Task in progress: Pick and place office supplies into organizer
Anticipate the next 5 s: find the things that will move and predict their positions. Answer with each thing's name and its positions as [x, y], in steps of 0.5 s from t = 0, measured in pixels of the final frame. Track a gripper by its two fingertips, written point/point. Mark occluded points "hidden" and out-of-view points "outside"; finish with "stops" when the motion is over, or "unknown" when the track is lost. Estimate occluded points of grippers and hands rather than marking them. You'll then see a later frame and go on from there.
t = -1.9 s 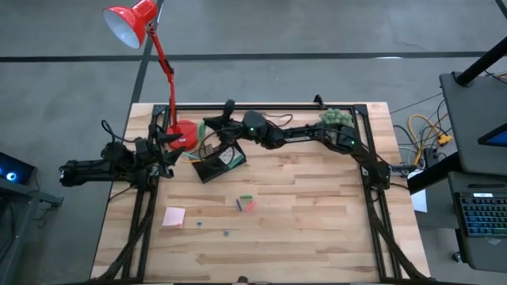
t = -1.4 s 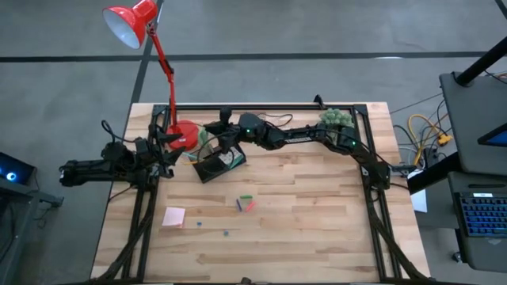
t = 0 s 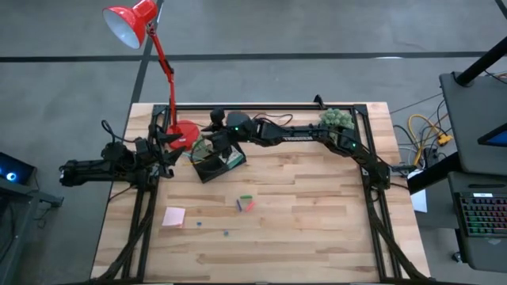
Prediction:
robot's left gripper: [182, 135]/[185, 145] [183, 135]/[185, 146] [183, 136]/[186, 146] [183, 136]/[186, 146] [184, 136]/[186, 146] [184, 136]/[187, 147] [185, 137]/[188, 147] [187, 137]/[190, 148] [197, 143]/[198, 154] [226, 152]/[226, 163] [242, 165]/[241, 175]
robot's right gripper: [203, 136]/[202, 131] [205, 134]/[204, 129] [228, 154]/[227, 149] [239, 168]/[238, 163] [247, 175]/[246, 170] [255, 171]/[254, 166] [297, 158]/[298, 154] [319, 154]/[319, 151] [327, 146]/[328, 144] [335, 141]/[336, 138] [343, 136]/[345, 133]

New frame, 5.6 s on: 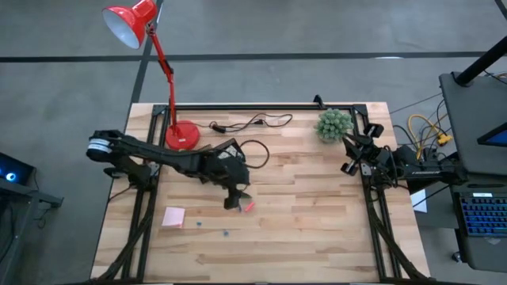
robot's left gripper: [251, 184]/[250, 194] [250, 193]/[250, 202] [247, 188]/[248, 197] [249, 187]/[250, 197] [249, 188]/[249, 198] [249, 189]/[250, 199] [249, 190]/[250, 199] [249, 192]/[250, 197] [250, 194]/[250, 194] [251, 192]/[251, 192] [241, 186]/[241, 187]

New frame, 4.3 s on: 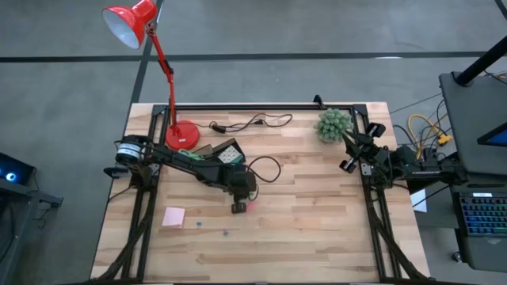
robot's left gripper: [251, 193]/[251, 193] [247, 188]/[247, 189] [239, 186]/[239, 186] [232, 177]/[232, 178] [221, 168]/[221, 168] [214, 167]/[215, 168] [212, 166]/[213, 166] [213, 166]/[213, 166] [213, 169]/[214, 169] [212, 168]/[214, 171] [213, 166]/[216, 172]

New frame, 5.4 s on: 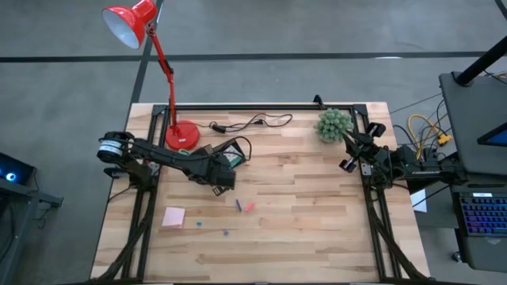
robot's left gripper: [215, 166]/[219, 172] [243, 180]/[243, 187] [244, 197]/[240, 204] [244, 200]/[240, 207] [245, 201]/[240, 207] [245, 201]/[241, 207] [245, 201]/[241, 207] [243, 204]/[242, 204] [238, 203]/[238, 203] [235, 195]/[235, 195] [228, 187]/[228, 187]

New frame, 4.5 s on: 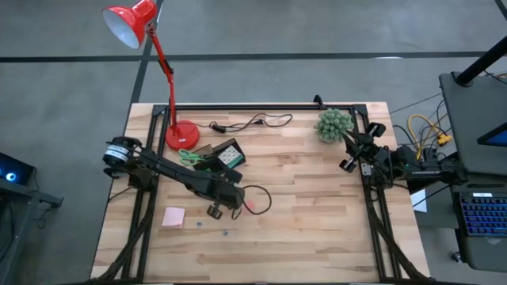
robot's left gripper: [235, 195]/[235, 195] [228, 187]/[228, 187] [219, 176]/[219, 177] [217, 171]/[217, 172] [212, 170]/[212, 170] [211, 170]/[212, 171] [211, 170]/[212, 171] [211, 172]/[212, 173] [209, 169]/[213, 176] [213, 169]/[217, 177] [218, 169]/[222, 176]

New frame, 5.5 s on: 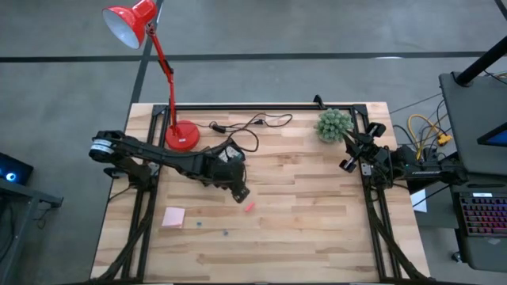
robot's left gripper: [241, 181]/[246, 187] [245, 194]/[251, 199] [246, 203]/[252, 209] [248, 203]/[255, 208] [248, 202]/[255, 208] [250, 204]/[257, 210] [252, 204]/[256, 210] [251, 212]/[251, 213] [240, 199]/[240, 199] [231, 186]/[231, 186] [221, 176]/[221, 176]

